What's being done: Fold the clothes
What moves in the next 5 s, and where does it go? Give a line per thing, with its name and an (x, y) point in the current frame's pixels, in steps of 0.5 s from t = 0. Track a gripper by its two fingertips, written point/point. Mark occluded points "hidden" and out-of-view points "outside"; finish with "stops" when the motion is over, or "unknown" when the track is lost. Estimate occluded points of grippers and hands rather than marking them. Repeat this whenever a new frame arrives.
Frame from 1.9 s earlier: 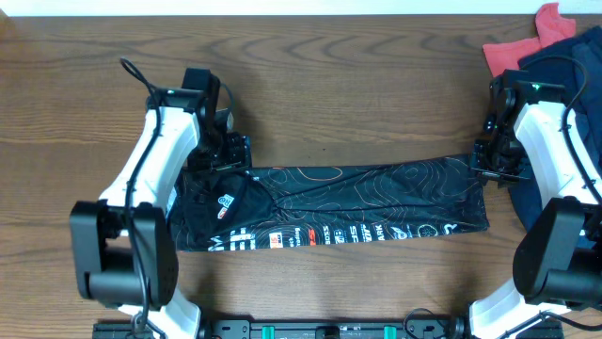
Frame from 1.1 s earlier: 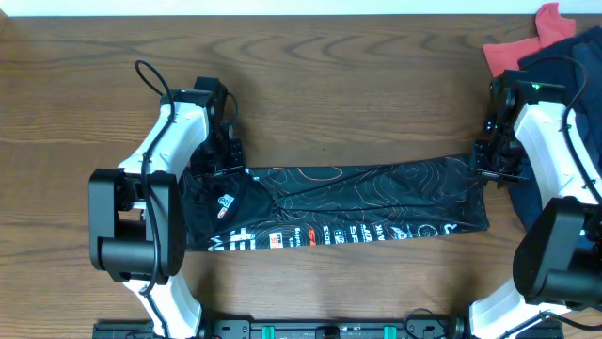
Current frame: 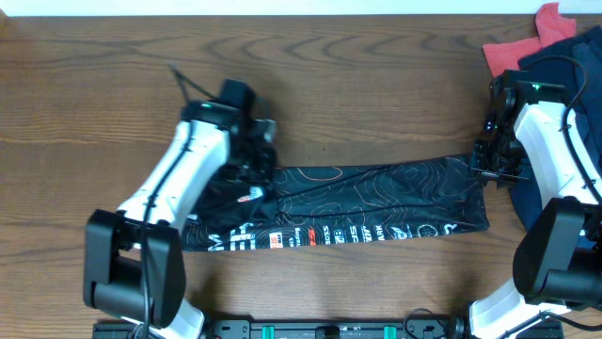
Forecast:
black printed jersey: (325, 204) (325, 204) (325, 204) (325, 204) (325, 204) (325, 204) (325, 204) (319, 203) (304, 205) (293, 207) (293, 207)
robot's left gripper: (270, 184)/(271, 184) (268, 192)/(287, 199) (254, 191)/(265, 193) (212, 215)/(226, 212) (189, 188)/(231, 176) (189, 188)/(231, 176) (187, 189)/(228, 177) (178, 191)/(219, 176) stops
robot's right gripper: (490, 184)/(499, 186) (490, 184)/(499, 186) (490, 185)/(499, 187) (478, 178)/(504, 183) (468, 189)/(501, 193) (466, 193)/(477, 194) (483, 189)/(483, 189) (428, 173)/(428, 173) (366, 182)/(366, 182) (360, 183)/(360, 183) (341, 191)/(361, 184)

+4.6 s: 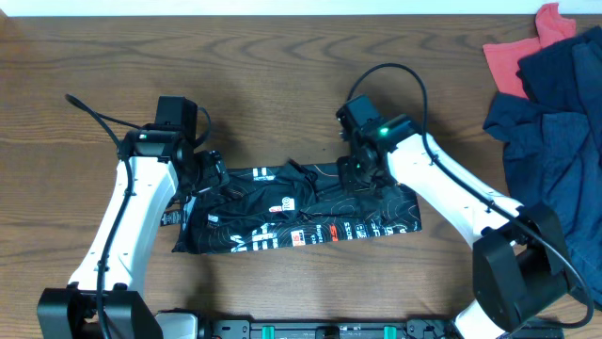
black printed jersey: (293, 207) (293, 207) (293, 206) (293, 206) (293, 206) (294, 205) (294, 206) (278, 205) (235, 201) (266, 202) (278, 202)
robot's left gripper: (177, 194)/(219, 179) (177, 195)/(219, 180) (177, 196)/(219, 180) (177, 196)/(219, 181) (176, 196)/(220, 181) (180, 208)/(222, 197) (203, 207)/(225, 201) (188, 207)/(193, 205) (165, 179)/(166, 178) (267, 180)/(268, 180) (288, 181)/(317, 182)
robot's right gripper: (351, 185)/(359, 183) (348, 188)/(368, 183) (356, 202)/(373, 199) (341, 228)/(348, 226) (341, 214)/(357, 209) (362, 183)/(397, 174) (365, 183)/(399, 174) (389, 180)/(426, 175) (430, 170)/(470, 172) (430, 173)/(471, 174) (430, 176)/(471, 176)

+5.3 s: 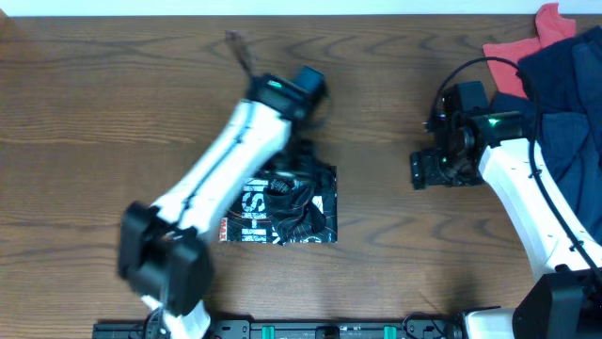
black printed jersey: (280, 202) (280, 202) (280, 202) (288, 203) (291, 203) (291, 203) (291, 203) (291, 203) (291, 203) (293, 204) (306, 205)
robot's left gripper: (267, 176)/(300, 179) (195, 157)/(228, 147) (211, 201)/(241, 191) (215, 212)/(245, 201) stops
robot's right gripper: (414, 179)/(452, 176) (326, 199)/(353, 180) (289, 207)/(310, 192) (329, 207)/(329, 207) (303, 192)/(332, 181) (310, 194)/(316, 192) (352, 200)/(352, 200) (334, 200)/(349, 194) (312, 217)/(328, 206) (328, 212)/(328, 212) (365, 220)/(379, 212)

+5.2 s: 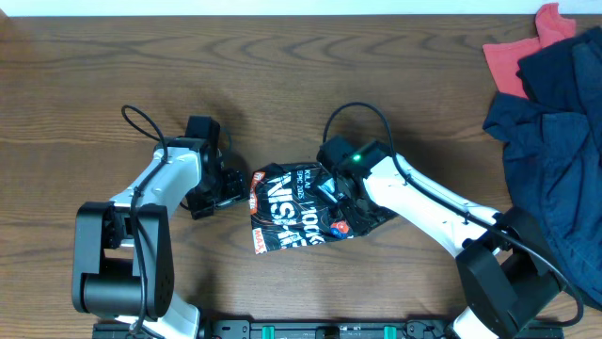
robot's left gripper: (215, 212)/(245, 201) (224, 206)/(254, 195) (260, 194)/(291, 190) (263, 196)/(294, 192) (263, 196)/(294, 192) (263, 196)/(294, 192) (262, 195)/(293, 192) (254, 137)/(287, 137) (246, 188)/(275, 187) (232, 219)/(262, 213) (228, 138)/(268, 130)
robot's right gripper: (369, 227)/(384, 218) (342, 188)/(365, 178) (344, 205)/(345, 205) (381, 204)/(387, 203) (337, 182)/(354, 178) (346, 180)/(346, 180) (388, 180)/(395, 180) (355, 195)/(362, 194) (348, 229)/(354, 227) (355, 171)/(367, 169) (367, 164)/(382, 159)

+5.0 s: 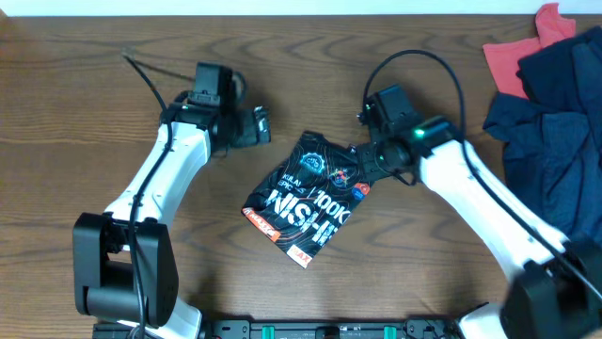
black printed jersey: (309, 196) (307, 191) (303, 180) (252, 157) (133, 116) (117, 123) (107, 127) stops
robot's left gripper: (232, 132)/(272, 126) (285, 151)/(313, 148) (320, 177)/(321, 177) (227, 104)/(227, 103) (96, 109)/(97, 108) (65, 148)/(70, 112) (62, 111)/(86, 76) (243, 113)/(284, 115) (212, 136)/(261, 139) (186, 203)/(236, 202) (184, 224)/(233, 223)
robot's right gripper: (368, 164)/(384, 159) (381, 166)/(401, 160) (385, 169)/(406, 164) (388, 172)/(408, 167) (390, 173)/(410, 168) (390, 173)/(411, 168) (385, 145)/(427, 140) (390, 118)/(438, 115) (437, 143)/(497, 143) (442, 214)/(497, 215) (446, 239)/(501, 239)

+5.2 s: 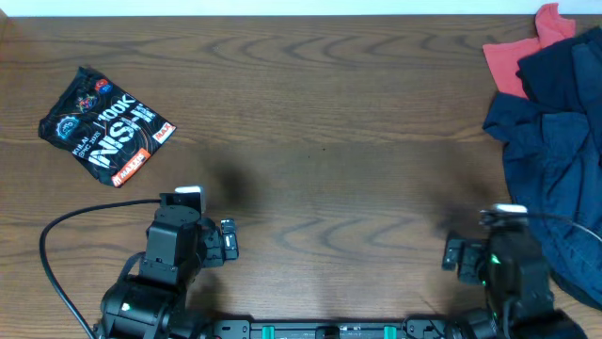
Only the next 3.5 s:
robot's left gripper: (183, 225)/(233, 223) (183, 225)/(232, 223) (183, 225)/(232, 223) (183, 225)/(232, 223) (176, 231)/(226, 228) (164, 202)/(210, 193) (166, 193)/(212, 188) (167, 193)/(213, 188)
robot's right gripper: (454, 227)/(511, 232) (458, 182)/(515, 185) (443, 189)/(496, 188) stops

